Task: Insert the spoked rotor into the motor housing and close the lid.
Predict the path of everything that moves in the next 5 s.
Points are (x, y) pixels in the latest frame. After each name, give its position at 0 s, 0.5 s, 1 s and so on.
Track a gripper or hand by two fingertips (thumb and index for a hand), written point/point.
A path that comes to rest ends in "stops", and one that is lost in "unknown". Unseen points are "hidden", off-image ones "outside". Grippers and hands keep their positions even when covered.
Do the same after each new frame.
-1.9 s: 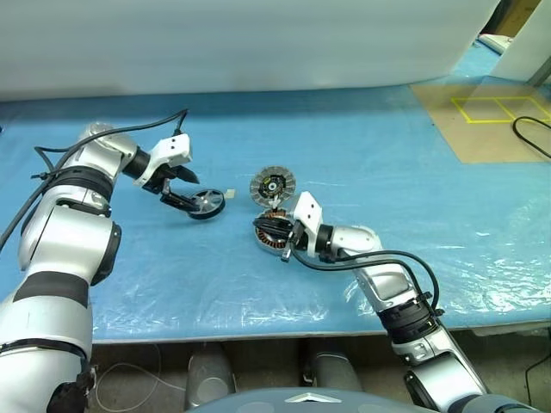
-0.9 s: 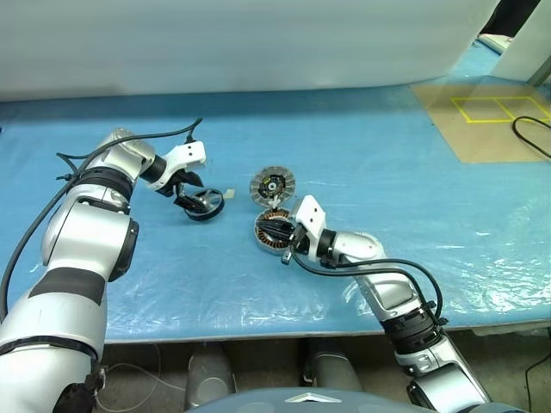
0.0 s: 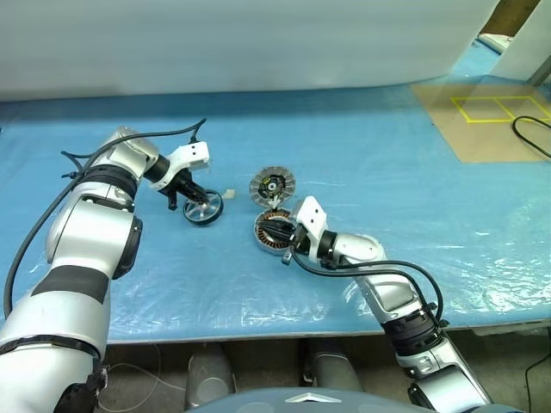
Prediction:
left gripper: (205, 203)/(208, 200) (204, 201)/(205, 196) (202, 200)/(200, 190) (205, 202)/(204, 194) (205, 203)/(207, 200) (206, 205)/(206, 200) (208, 207)/(205, 199) (208, 208)/(204, 196) (206, 208)/(203, 198) (204, 206)/(204, 200) (205, 201)/(206, 194)

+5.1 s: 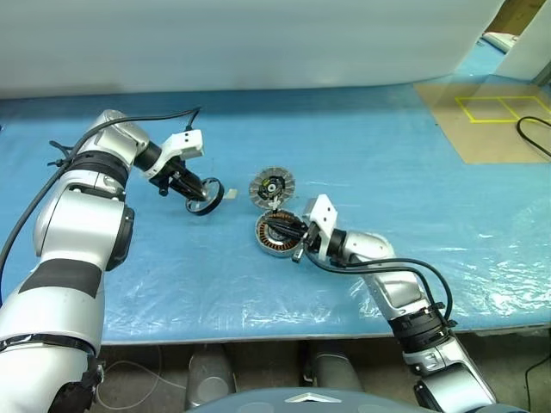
spoked rotor: (205, 196) (217, 195) (224, 203) (250, 206) (264, 212) (269, 215) (266, 217) (268, 214) (271, 216) stops
left gripper: (205, 200)/(207, 193) (215, 198)/(217, 192) (221, 206)/(224, 199) (247, 210)/(250, 203) (261, 216)/(265, 210) (266, 219)/(269, 212) (263, 221)/(266, 214) (264, 218)/(268, 211) (269, 219)/(271, 213) stops
right gripper: (264, 221)/(267, 219) (278, 231)/(284, 211) (280, 232)/(286, 211) (285, 233)/(292, 211) (291, 234)/(299, 212) (291, 235)/(299, 212) (291, 235)/(301, 211) (301, 251)/(311, 227) (299, 250)/(308, 225) stops
human hand: outside outside outside outside outside (418, 234)/(416, 247) (427, 241)/(423, 250) (443, 256)/(439, 259) (471, 246)/(468, 263) outside outside

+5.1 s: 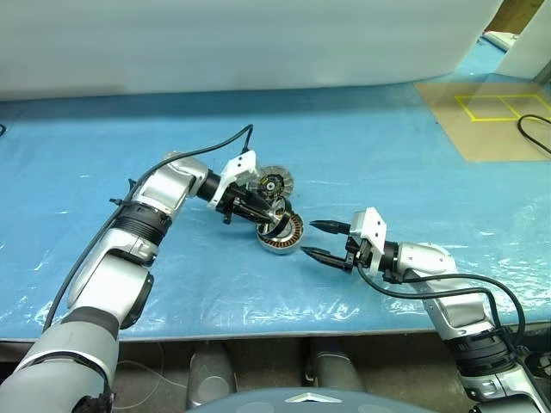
left gripper: (272, 221)/(275, 214) (271, 221)/(274, 214) (268, 225)/(271, 216) (268, 226)/(269, 208) (275, 217)/(275, 195) (281, 208)/(283, 203) (290, 214)/(291, 211) (288, 220)/(289, 216) (282, 220)/(283, 217) (261, 201)/(262, 198) (240, 183)/(240, 180)
right gripper: (300, 247)/(309, 223) (300, 247)/(309, 222) (300, 246)/(309, 222) (301, 246)/(310, 222) (301, 244)/(311, 220) (301, 243)/(311, 219) (300, 239)/(310, 216) (300, 233)/(309, 210) (299, 229)/(308, 205) (297, 228)/(305, 205) (294, 228)/(303, 205)

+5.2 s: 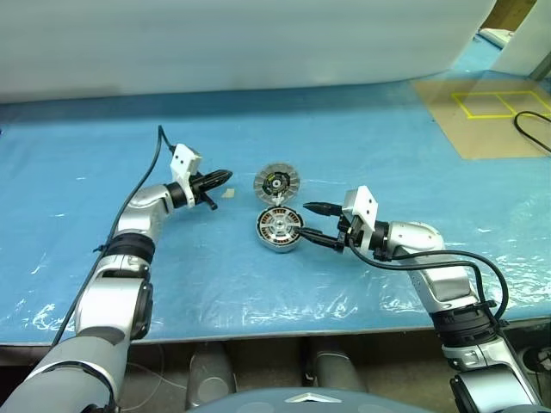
round silver motor lid: (276, 183) (279, 183) (283, 183) (290, 202) (294, 216) (294, 222) (292, 224) (292, 224) (293, 223) (291, 223) (286, 223)
left gripper: (232, 176)/(232, 172) (257, 169)/(257, 166) (281, 165)/(280, 162) (289, 190)/(288, 187) (298, 211)/(297, 207) (307, 216)/(306, 212) (308, 219)/(306, 215) (300, 221)/(299, 217) (283, 212)/(283, 209) (263, 216)/(262, 213) (255, 215)/(254, 212)
right gripper: (294, 228)/(302, 205) (300, 230)/(309, 207) (307, 233)/(318, 212) (310, 237)/(320, 215) (314, 243)/(325, 221) (317, 245)/(329, 223) (316, 240)/(327, 218) (311, 234)/(322, 212) (298, 229)/(309, 207) (289, 228)/(299, 206) (281, 227)/(290, 206)

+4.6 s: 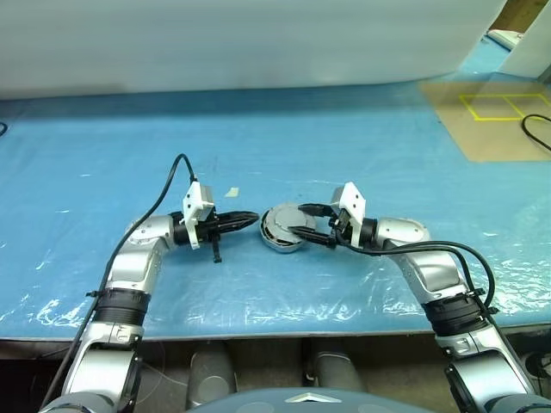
motor housing with copper coils: (283, 230) (280, 230) (278, 230) (276, 229) (273, 227) (273, 227) (272, 226) (271, 226) (272, 227) stops
round silver motor lid: (290, 223) (284, 223) (281, 224) (279, 223) (277, 222) (274, 223) (272, 222) (271, 222) (272, 223) stops
left gripper: (258, 218)/(257, 214) (254, 215)/(253, 211) (251, 212)/(250, 209) (248, 210)/(247, 207) (242, 210)/(241, 207) (241, 211)/(239, 207) (241, 211)/(239, 208) (245, 215)/(244, 212) (254, 215)/(253, 212) (258, 217)/(257, 214) (260, 219)/(259, 215)
right gripper: (288, 228)/(298, 206) (279, 227)/(288, 206) (271, 231)/(281, 204) (269, 229)/(278, 204) (265, 228)/(275, 203) (262, 229)/(272, 204) (257, 228)/(270, 204) (255, 228)/(269, 204) (256, 229)/(269, 205) (258, 229)/(273, 205) (262, 225)/(282, 201)

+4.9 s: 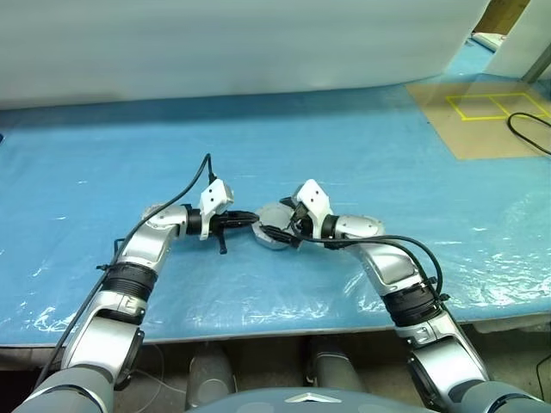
motor housing with copper coils: (275, 227) (278, 230) (278, 232) (277, 231) (276, 234) (272, 242) (273, 224) (273, 209) (270, 205) (262, 210) (258, 212)
round silver motor lid: (275, 223) (278, 225) (277, 227) (275, 227) (274, 229) (271, 237) (272, 220) (272, 204) (269, 201) (261, 205) (257, 208)
left gripper: (259, 219)/(258, 215) (262, 219)/(261, 216) (263, 219)/(262, 215) (262, 218)/(261, 214) (262, 216)/(261, 213) (259, 222)/(257, 218) (245, 217)/(243, 215) (237, 210)/(234, 213) (244, 206)/(240, 216) (257, 205)/(252, 217) (264, 204)/(258, 215)
right gripper: (259, 226)/(279, 200) (275, 222)/(292, 204) (276, 220)/(288, 223) (283, 214)/(291, 224) (287, 219)/(294, 228) (285, 233)/(291, 239) (288, 217)/(292, 227) (289, 202)/(292, 215) (286, 200)/(289, 213) (279, 203)/(282, 216) (275, 205)/(279, 218)

